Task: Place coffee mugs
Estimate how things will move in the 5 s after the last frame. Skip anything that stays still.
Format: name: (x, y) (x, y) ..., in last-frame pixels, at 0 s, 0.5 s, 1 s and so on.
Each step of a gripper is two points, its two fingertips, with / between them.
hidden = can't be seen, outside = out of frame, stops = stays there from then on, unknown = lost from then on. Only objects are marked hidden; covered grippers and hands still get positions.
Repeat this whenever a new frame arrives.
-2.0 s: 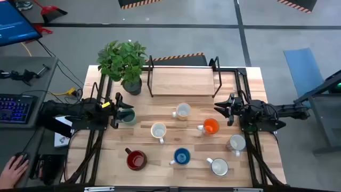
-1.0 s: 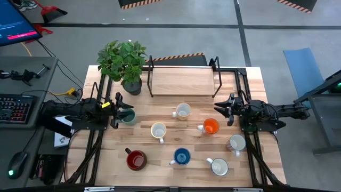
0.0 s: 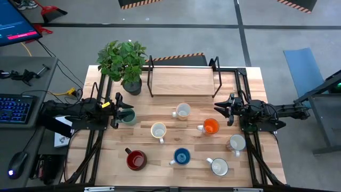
robot's left gripper: (134, 108)/(133, 112) (134, 108)/(133, 112) (134, 107)/(134, 112) (133, 101)/(134, 105) stops
robot's right gripper: (214, 108)/(214, 104) (214, 107)/(214, 103) (214, 107)/(214, 103) (216, 102)/(216, 98) (219, 93)/(220, 89) (200, 94)/(201, 90) (188, 100)/(189, 97) (183, 107)/(183, 104) (181, 107)/(181, 104) (179, 110)/(180, 107) (178, 108)/(178, 108)

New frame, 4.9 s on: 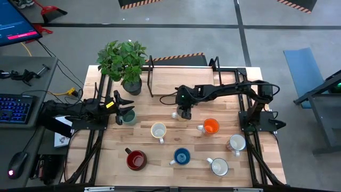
yellow patterned mug: (182, 112) (175, 94) (178, 75) (192, 66) (195, 68) (199, 71) stops
robot's right gripper: (179, 108)/(179, 108) (173, 98)/(173, 98) (183, 63)/(183, 63) (197, 66)/(197, 66) (199, 67)/(199, 67) (202, 68)/(202, 68) (202, 68)/(203, 67) (203, 67)/(204, 67) (202, 68)/(204, 66) (201, 64)/(204, 61) (192, 70)/(195, 66)

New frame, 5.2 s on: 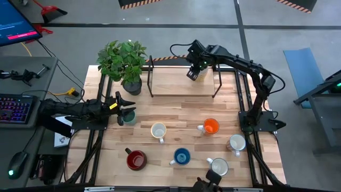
robot's right gripper: (192, 71)/(194, 68) (189, 73)/(190, 71) (190, 72)/(191, 71) (193, 71)/(194, 69) (196, 69)/(197, 67) (190, 68)/(192, 67) (191, 96)/(191, 94) (202, 111)/(202, 109) (204, 107)/(204, 105) stops

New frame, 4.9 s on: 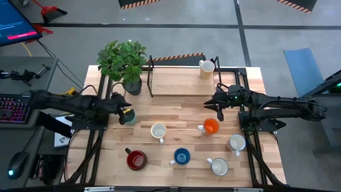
green mug: (128, 117) (128, 117) (128, 117) (128, 117) hidden hidden hidden hidden hidden (173, 75) (174, 78)
robot's left gripper: (132, 105)/(134, 110) (126, 107)/(128, 111) (129, 111)/(131, 116) (130, 118)/(132, 123) (131, 117)/(133, 122) (132, 118)/(133, 123) (133, 121)/(133, 121) (144, 114)/(144, 114) (172, 94)/(172, 94) (182, 84)/(182, 84) (181, 83)/(181, 83)

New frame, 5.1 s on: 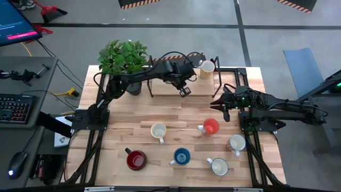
robot's left gripper: (181, 84)/(181, 84) (181, 88)/(181, 88) (182, 88)/(182, 88) (180, 87)/(181, 88) (180, 85)/(181, 88) (180, 81)/(182, 84) (170, 87)/(171, 90) (141, 99)/(142, 104) (124, 117)/(125, 121) (131, 121)/(132, 125) (134, 118)/(134, 122)
robot's right gripper: (210, 107)/(210, 104) (210, 106)/(210, 104) (210, 106)/(210, 104) (210, 106)/(210, 104) (210, 106)/(210, 104) (211, 107)/(211, 105) (211, 107)/(211, 105) (210, 107)/(210, 105) (210, 107)/(210, 105) (206, 106)/(206, 102) (202, 101)/(204, 95)

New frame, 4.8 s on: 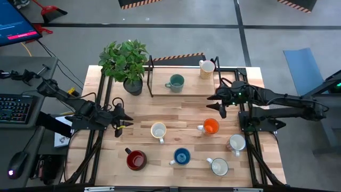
green mug: (176, 83) (176, 83) (176, 83) (176, 83) (174, 82) (171, 82) (168, 82) (167, 82) stops
robot's right gripper: (206, 106)/(207, 99) (191, 95)/(192, 90) (184, 92)/(185, 88) (183, 87)/(184, 85) (180, 86)/(180, 84) (181, 81)/(182, 78) (176, 85)/(177, 83) (176, 80)/(177, 77) (173, 83)/(174, 81) (174, 80)/(175, 77) (173, 79)/(174, 77)

